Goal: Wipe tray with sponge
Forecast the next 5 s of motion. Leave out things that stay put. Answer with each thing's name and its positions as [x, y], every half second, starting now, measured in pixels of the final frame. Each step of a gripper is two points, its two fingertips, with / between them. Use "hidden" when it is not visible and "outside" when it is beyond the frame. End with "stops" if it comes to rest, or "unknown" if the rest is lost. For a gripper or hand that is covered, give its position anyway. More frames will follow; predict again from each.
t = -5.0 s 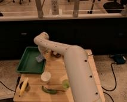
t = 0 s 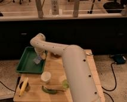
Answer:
blue sponge: [38, 60] [38, 60] [37, 61] [37, 61] [37, 61] [37, 62] [37, 62] [37, 62] [36, 62] stops
robot's right gripper: [41, 58]/[40, 58] [41, 58]/[40, 58] [41, 58]/[40, 58] [40, 59]/[40, 58] [40, 59]/[39, 58] [40, 59]/[39, 59] [39, 60]/[39, 59] [39, 60]/[38, 60] [39, 60]/[38, 60] stops

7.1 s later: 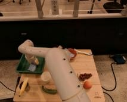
blue sponge: [32, 67] [34, 70] [38, 64] [36, 63] [36, 63] [37, 64] [36, 64] [34, 65] [34, 68] [37, 67] [35, 66]
robot's right gripper: [34, 66]/[33, 66] [34, 69]/[33, 69] [39, 62]/[38, 62] [37, 61]/[36, 61] [31, 63]/[30, 63] [36, 63]/[35, 63] [38, 62]/[37, 62] [33, 63]/[32, 63] [34, 67]/[33, 67] [38, 64]/[37, 64] [33, 64]/[32, 64]

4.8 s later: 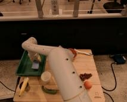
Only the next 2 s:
blue sponge: [36, 65] [34, 67] [33, 68] [33, 66] [33, 65]
robot's right gripper: [36, 63]/[35, 63] [31, 66]/[30, 66] [36, 67]/[35, 67] [40, 63]/[39, 63] [33, 63]/[32, 63]

